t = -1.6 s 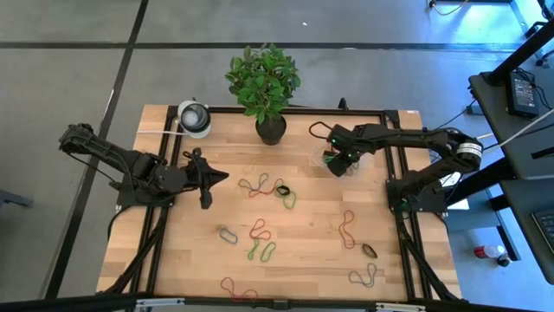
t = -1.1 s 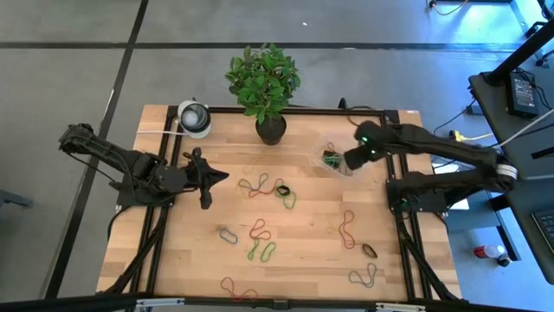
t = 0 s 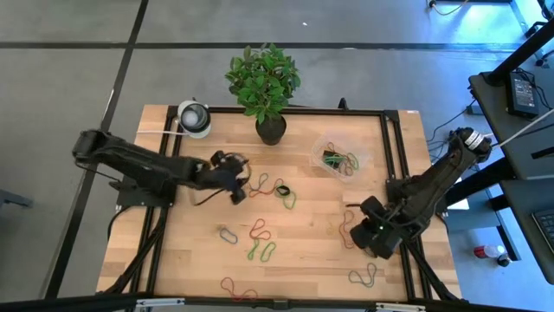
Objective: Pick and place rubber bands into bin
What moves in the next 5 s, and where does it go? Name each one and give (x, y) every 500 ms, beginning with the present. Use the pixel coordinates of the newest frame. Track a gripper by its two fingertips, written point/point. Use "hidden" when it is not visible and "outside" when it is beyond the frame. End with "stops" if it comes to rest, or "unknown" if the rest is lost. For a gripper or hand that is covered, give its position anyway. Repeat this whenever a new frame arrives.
robot's left gripper: (244, 170)/(248, 177) (256, 156)/(261, 160) (259, 163)/(260, 163) (283, 172)/(283, 172) (307, 162)/(307, 162) (262, 168)/(264, 170) (246, 173)/(249, 176) (251, 156)/(258, 162) (256, 160)/(259, 165) (280, 168)/(280, 168) (324, 154)/(324, 154)
robot's right gripper: (361, 226)/(361, 226) (381, 228)/(381, 227) (388, 222)/(388, 221) (385, 219)/(386, 219) (384, 220)/(384, 219) (381, 222)/(381, 222) (379, 223)/(379, 222) (376, 219)/(377, 219) (374, 217)/(374, 216) stops

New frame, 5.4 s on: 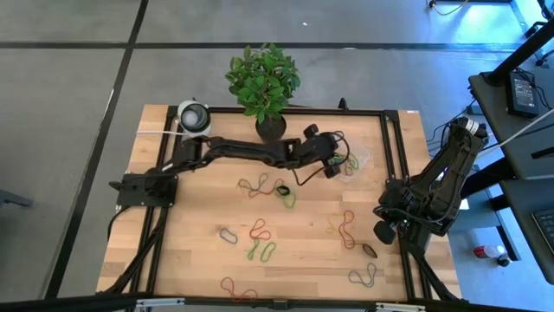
robot's left gripper: (337, 146)/(337, 146) (335, 145)/(338, 149) (339, 169)/(340, 171) (327, 193)/(327, 193) (300, 194)/(300, 194) (251, 191)/(251, 191) (236, 189)/(236, 190) (231, 189)/(231, 189) (231, 189)/(231, 189) (231, 188)/(231, 188) (233, 178)/(233, 178)
robot's right gripper: (376, 213)/(376, 213) (376, 214)/(376, 213) (376, 213)/(376, 213) (374, 215)/(374, 215) (351, 224)/(351, 224) (307, 216)/(307, 216) (285, 210)/(289, 207) (288, 208)/(288, 208) (302, 182)/(302, 182) (339, 161)/(339, 161) (342, 162)/(343, 161)

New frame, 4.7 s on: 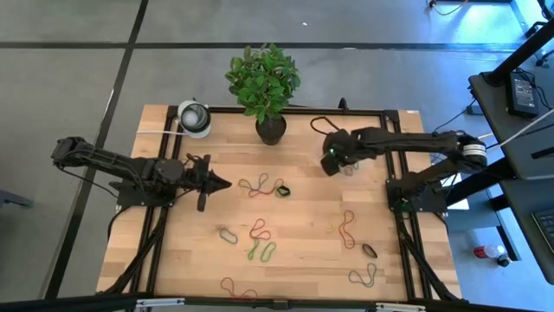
robot's left gripper: (232, 185)/(232, 185) (233, 177)/(233, 177) (233, 177)/(233, 177) (238, 191)/(238, 191) (238, 206)/(236, 212) (230, 225)/(229, 232) (227, 230)/(227, 232) (226, 234)/(226, 234) (224, 234)/(224, 240) (226, 237)/(226, 237) (274, 210)/(274, 210)
robot's right gripper: (340, 159)/(340, 159) (343, 163)/(346, 161) (340, 158)/(346, 155) (332, 191)/(333, 190) (346, 217)/(346, 217) (368, 216)/(368, 215) stops

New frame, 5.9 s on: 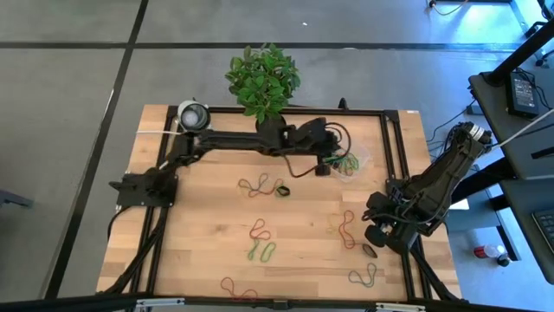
robot's left gripper: (340, 147)/(340, 147) (332, 145)/(332, 148) (330, 152)/(332, 158) (310, 190)/(310, 190) (293, 235)/(293, 235) (254, 210)/(254, 210) (233, 189)/(233, 189) (228, 181)/(228, 181) (229, 181)/(229, 181) (234, 174)/(234, 174) (235, 173)/(235, 173)
robot's right gripper: (366, 214)/(366, 214) (365, 213)/(365, 213) (365, 213)/(365, 213) (364, 214)/(364, 214) (367, 222)/(367, 222) (372, 248)/(374, 247) (368, 248)/(369, 247) (360, 235)/(360, 235) (363, 252)/(366, 249) (362, 250)/(367, 248) (357, 227)/(358, 227)

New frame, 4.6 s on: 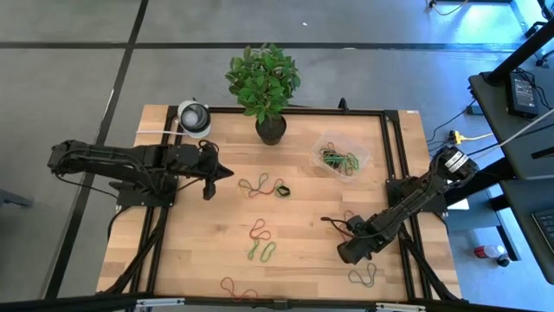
gray-green rubber band: (254, 183) (254, 183) (254, 183) (254, 183) (254, 183) (254, 183) (254, 183) (254, 183) (252, 183) (257, 193) (258, 196)
robot's left gripper: (234, 174)/(234, 174) (236, 172)/(236, 172) (236, 170)/(236, 170) (235, 164)/(235, 164) (235, 162)/(235, 162) (235, 155)/(237, 160) (239, 178)/(240, 181) (239, 184)/(240, 187) (245, 185)/(246, 185) (258, 187)/(258, 187) (253, 189)/(253, 189)
robot's right gripper: (360, 251)/(363, 250) (354, 214)/(354, 214) (333, 151)/(334, 151) (340, 158)/(342, 156) (340, 155)/(344, 153) (317, 166)/(317, 166) (329, 218)/(329, 218) (345, 239)/(345, 238) (360, 246)/(360, 245) (371, 248)/(371, 247) (373, 252)/(374, 251)

